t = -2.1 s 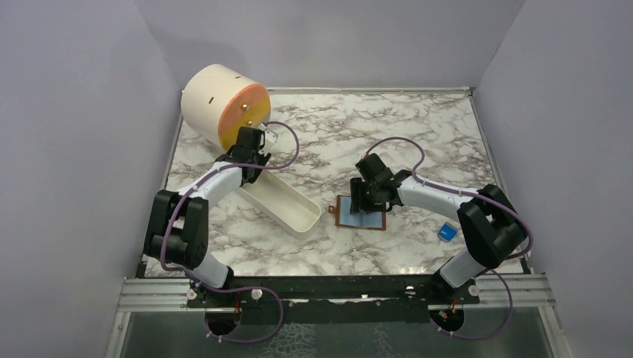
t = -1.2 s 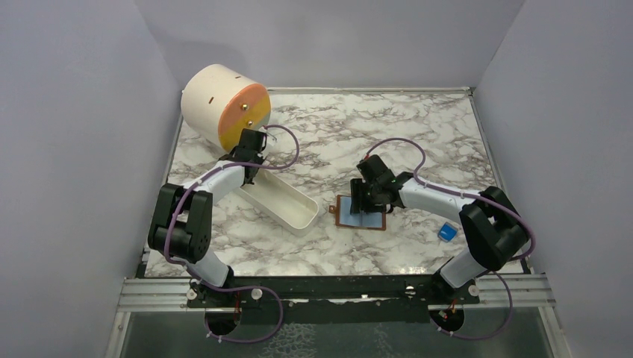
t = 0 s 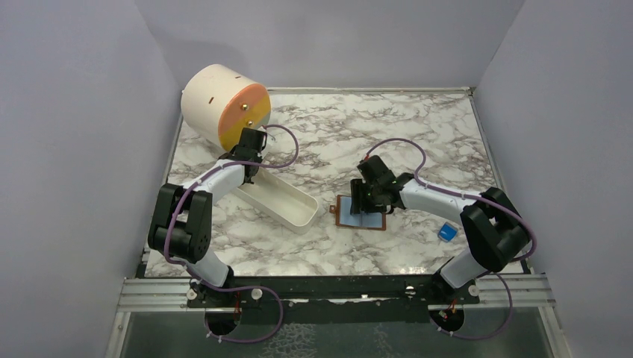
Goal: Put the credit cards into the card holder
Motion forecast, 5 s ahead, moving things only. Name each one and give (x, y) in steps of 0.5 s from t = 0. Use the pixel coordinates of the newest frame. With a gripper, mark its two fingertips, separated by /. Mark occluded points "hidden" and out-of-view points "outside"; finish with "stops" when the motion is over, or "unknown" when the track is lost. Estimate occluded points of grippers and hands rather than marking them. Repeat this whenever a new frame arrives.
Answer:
gold credit card: hidden hidden hidden hidden hidden hidden hidden (314, 173) (353, 200) (357, 215) (357, 219)
robot's left gripper: (232, 168)/(239, 172) (232, 168)/(238, 172) (231, 168)/(239, 173) (234, 168)/(237, 170) (236, 166)/(237, 167) (236, 160)/(236, 160) (258, 145)/(258, 145) (318, 166)/(318, 166) (352, 195)/(352, 195) (358, 209)/(358, 209) (354, 211)/(354, 211)
robot's right gripper: (352, 211)/(367, 211) (352, 212)/(367, 211) (352, 212)/(367, 211) (352, 212)/(367, 211) (352, 212)/(367, 211) (351, 213)/(366, 211) (353, 209)/(367, 207) (362, 209)/(372, 208) (371, 213)/(377, 212) (376, 214)/(382, 214) (379, 219)/(384, 219)

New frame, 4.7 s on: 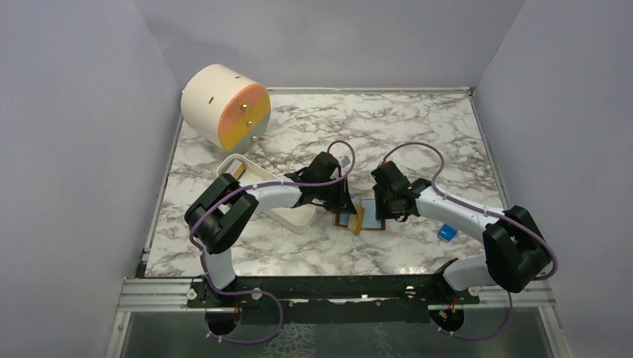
robot's left gripper: (356, 211)/(356, 211) (354, 212)/(354, 212) (357, 207)/(357, 207) (358, 205)/(358, 205) (359, 204)/(359, 204) (357, 205)/(357, 205) (360, 207)/(360, 207) (354, 206)/(360, 206) (351, 208)/(358, 208) (360, 217)/(363, 217) (361, 212)/(368, 213)

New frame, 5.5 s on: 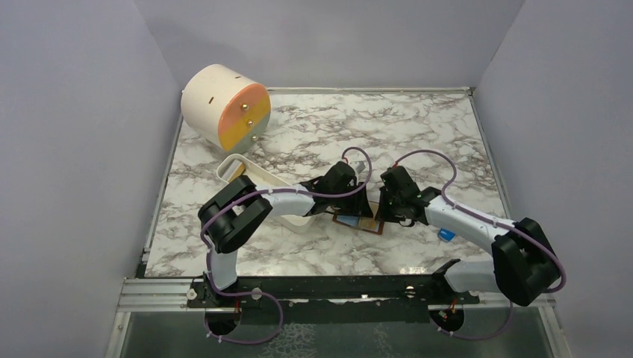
robot's left gripper: (365, 214)/(372, 215) (364, 214)/(371, 215) (329, 168)/(338, 170) (275, 154)/(286, 157) (233, 161)/(244, 165) (231, 163)/(241, 168) (230, 166)/(238, 172) (229, 166)/(235, 170) (230, 167)/(234, 169) (233, 168)/(233, 168) (236, 167)/(236, 167)
robot's right gripper: (377, 217)/(380, 217) (377, 216)/(381, 217) (371, 208)/(376, 209) (362, 206)/(374, 208) stops

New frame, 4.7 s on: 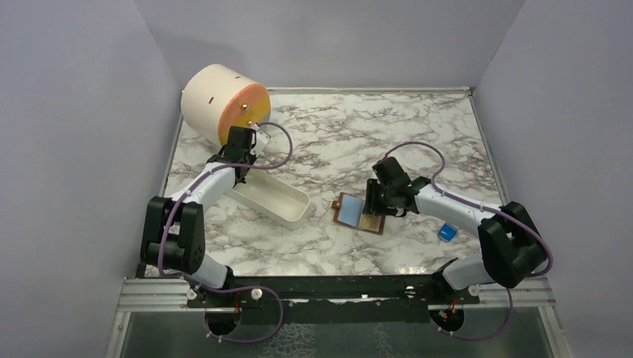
gold credit card with black stripe: hidden hidden (245, 171) (262, 173) (289, 178) (311, 182) (316, 184) (320, 187) (321, 190) (321, 194) (321, 195)
robot's left gripper: (233, 168)/(233, 168) (237, 167)/(237, 167) (239, 159)/(239, 159) (265, 161)/(265, 161) (291, 172)/(291, 172) (308, 175)/(308, 175) (316, 176)/(316, 176) stops
robot's right gripper: (364, 211)/(376, 212) (365, 210)/(377, 211) (367, 210)/(377, 211) (362, 204)/(372, 205) (336, 188)/(345, 191) (323, 182)/(331, 186) (323, 183)/(325, 184) (329, 192)/(329, 192) (329, 194)/(329, 194) (329, 200)/(329, 200) (330, 203)/(330, 203)

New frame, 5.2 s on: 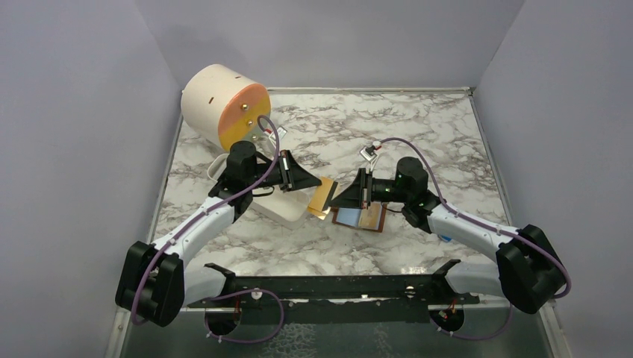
gold credit card with black stripe: (321, 196) (321, 194) (321, 192) (320, 196) (325, 198) (335, 199) (353, 200) (363, 204) (367, 208) stops
gold credit card: (319, 203) (329, 212) (347, 229) (351, 250) stops
robot's left gripper: (320, 180)/(320, 180) (321, 180)/(321, 180) (319, 178)/(319, 178) (317, 182)/(317, 182) (324, 185)/(324, 185) (320, 196)/(330, 192) (329, 196)/(338, 197) (342, 209)/(347, 211) (341, 217)/(344, 218) (341, 217)/(346, 219) (334, 214)/(345, 219)
robot's right gripper: (330, 204)/(330, 204) (330, 204)/(330, 205) (330, 205)/(331, 205) (330, 208)/(333, 209) (332, 204)/(333, 204) (342, 203)/(343, 203) (358, 206)/(359, 206) (369, 206)/(370, 206) (372, 211)/(373, 212) stops

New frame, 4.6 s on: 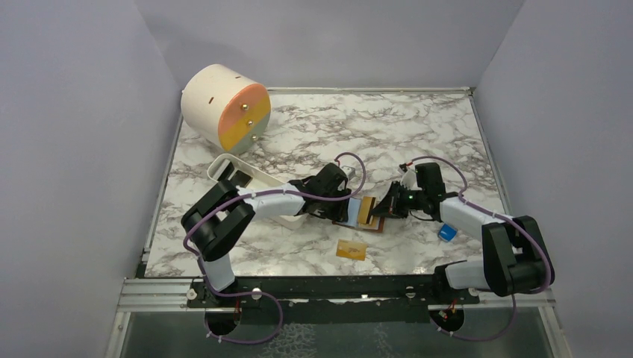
robot's right gripper: (372, 212)/(373, 212) (371, 212)/(372, 212) (371, 215)/(371, 215) (370, 219)/(371, 219) (368, 219)/(369, 219) (366, 220)/(367, 221) (372, 215)/(373, 216) (376, 223)/(377, 223) (377, 222)/(377, 223) (376, 222)/(377, 222) (375, 227)/(376, 227)

